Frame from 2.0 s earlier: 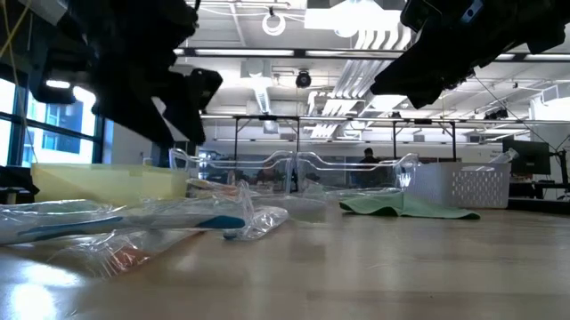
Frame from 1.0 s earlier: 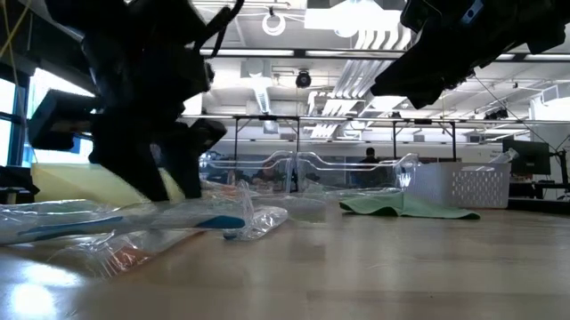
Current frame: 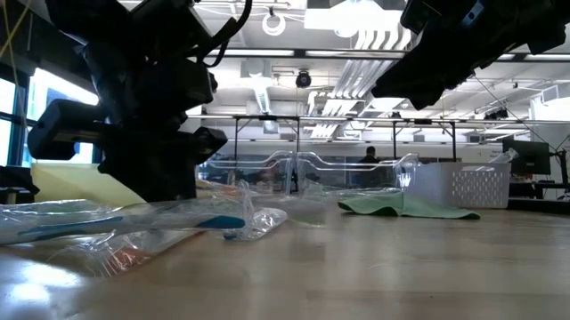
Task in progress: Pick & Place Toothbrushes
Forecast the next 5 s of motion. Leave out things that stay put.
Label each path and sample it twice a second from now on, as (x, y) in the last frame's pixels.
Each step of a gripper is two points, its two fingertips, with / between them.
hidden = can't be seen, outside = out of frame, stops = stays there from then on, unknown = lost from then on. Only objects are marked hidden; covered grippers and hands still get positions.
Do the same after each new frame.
green and white toothbrush: (230, 213) (228, 208) (227, 207) (261, 166) (297, 121) (312, 97) (316, 65) (310, 52) (299, 62) (304, 60) (307, 58)
robot's left gripper: (189, 213)/(173, 215) (183, 214)/(179, 214) (181, 213)/(178, 214) (201, 190)/(198, 191) (259, 123)/(257, 123) (294, 110)/(293, 110) (299, 85)/(299, 84) (294, 76)/(293, 75) (284, 82)/(284, 82) (290, 79)/(289, 79) (292, 79)/(291, 79)
robot's right gripper: (378, 85)/(375, 92) (378, 85)/(375, 92) (378, 85)/(375, 92) (379, 86)/(375, 92) (376, 48)/(372, 56) (392, 1)/(387, 11) (377, 32)/(376, 38) (348, 68)/(351, 71) (322, 65)/(325, 69) stops

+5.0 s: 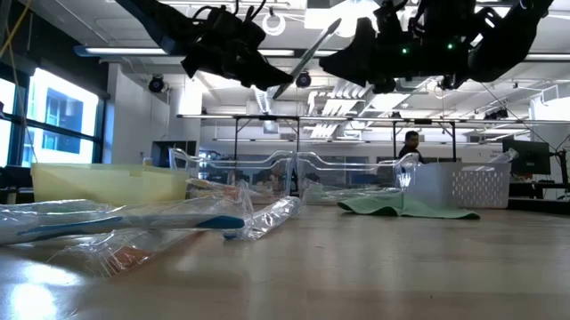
green and white toothbrush: (307, 58) (306, 59) (306, 58) (306, 59) (308, 61) (327, 64) (344, 107) (351, 138) (355, 151) (364, 164) (372, 178)
robot's left gripper: (292, 79)/(291, 79) (291, 80)/(291, 80) (293, 78)/(293, 77) (293, 78)/(293, 78) (294, 78)/(293, 77) (282, 78)/(278, 73) (273, 74)/(270, 69) stops
robot's right gripper: (322, 62)/(325, 66) (322, 55)/(329, 63) (314, 40)/(321, 48) (314, 44)/(316, 46) (315, 45)/(316, 46) (330, 44)/(331, 44) (351, 98)/(352, 98) (353, 136)/(353, 136) (350, 137)/(357, 141) (358, 134)/(368, 139) (362, 111)/(372, 115)

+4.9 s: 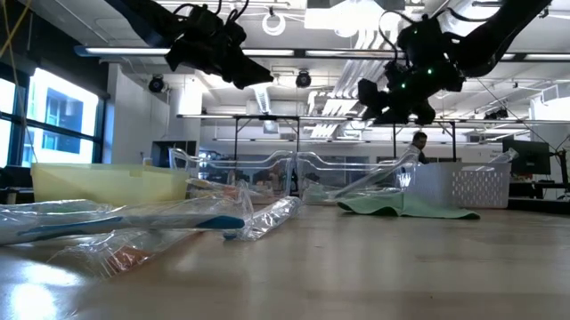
robot's left gripper: (272, 78)/(268, 73) (270, 82)/(267, 77) (269, 93)/(266, 90) (276, 92)/(275, 92) (233, 101)/(233, 101) (225, 81)/(225, 81) (235, 90)/(235, 90) (249, 141)/(249, 141) (263, 136)/(264, 136) (271, 180)/(274, 179) (284, 184)/(287, 183)
robot's right gripper: (364, 120)/(374, 123) (347, 59)/(352, 67) (344, 61)/(346, 66) (344, 68)/(344, 68) (347, 70)/(347, 70) (348, 73)/(348, 74) (353, 66)/(353, 66) (359, 70)/(359, 70) (391, 106)/(391, 106) (415, 63)/(415, 63) (423, 73)/(423, 73)

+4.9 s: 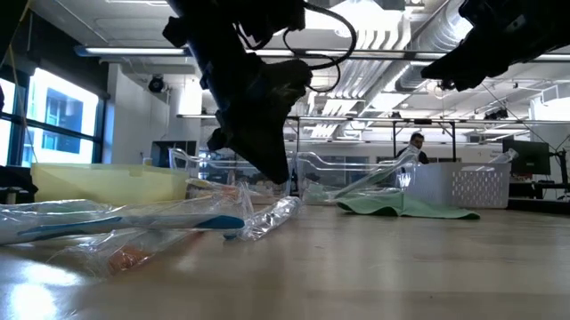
wrapped blue and white toothbrush: (248, 222) (248, 222) (248, 222) (246, 222) (243, 223) (239, 223) (235, 217) (254, 204) (270, 113) (198, 82) hidden
wrapped blue and white toothbrush: (116, 224) (116, 224) (116, 224) (116, 224) (116, 224) (116, 224) (106, 223) (93, 220) stops
wrapped orange toothbrush: (156, 242) (156, 242) (156, 242) (156, 242) (156, 242) (156, 242) (147, 240) (130, 236) stops
robot's left gripper: (279, 180)/(282, 178) (329, 157)/(331, 155) (284, 159)/(284, 159) (284, 162)/(291, 160) (282, 187)/(299, 189) (280, 213)/(297, 219) (286, 215)/(296, 218) (330, 201)/(331, 201) (308, 118)/(308, 118) (229, 92)/(229, 93) (173, 128)/(173, 128)
robot's right gripper: (423, 72)/(423, 72) (424, 75)/(424, 75) (424, 76)/(424, 76) (425, 77)/(425, 77) (425, 84)/(425, 84) (425, 85)/(425, 85) (425, 85)/(425, 85) (426, 86)/(426, 86) (428, 91)/(428, 91) (429, 93)/(429, 93) (432, 100)/(432, 100)

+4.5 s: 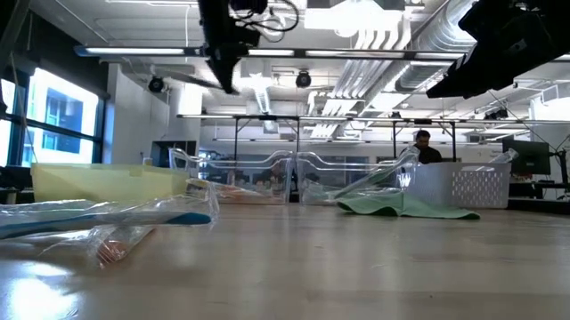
robot's left gripper: (229, 92)/(229, 93) (173, 128)/(173, 128) (148, 161)/(148, 162) (150, 179)/(150, 179) (150, 182)/(151, 183) (148, 179)/(153, 181) (165, 155)/(170, 156) (148, 154)/(152, 155) (163, 87)/(162, 84) (183, 57)/(175, 53) (208, 63)/(197, 53)

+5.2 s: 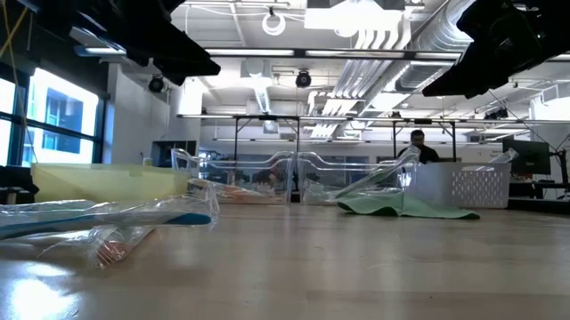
robot's left gripper: (217, 68)/(207, 58) (219, 75)/(211, 63) (217, 80)/(215, 61) (222, 75)/(226, 55) (215, 93)/(221, 83) (153, 130)/(160, 124) (149, 135)/(156, 127) (142, 190)/(175, 173) (155, 191)/(186, 183) (146, 219)/(177, 216) (151, 219)/(182, 215)
robot's right gripper: (425, 91)/(425, 91) (425, 93)/(425, 93) (427, 96)/(427, 96) (431, 104)/(431, 104) (434, 109)/(434, 109) (435, 117)/(435, 117) (435, 119)/(435, 119) stops

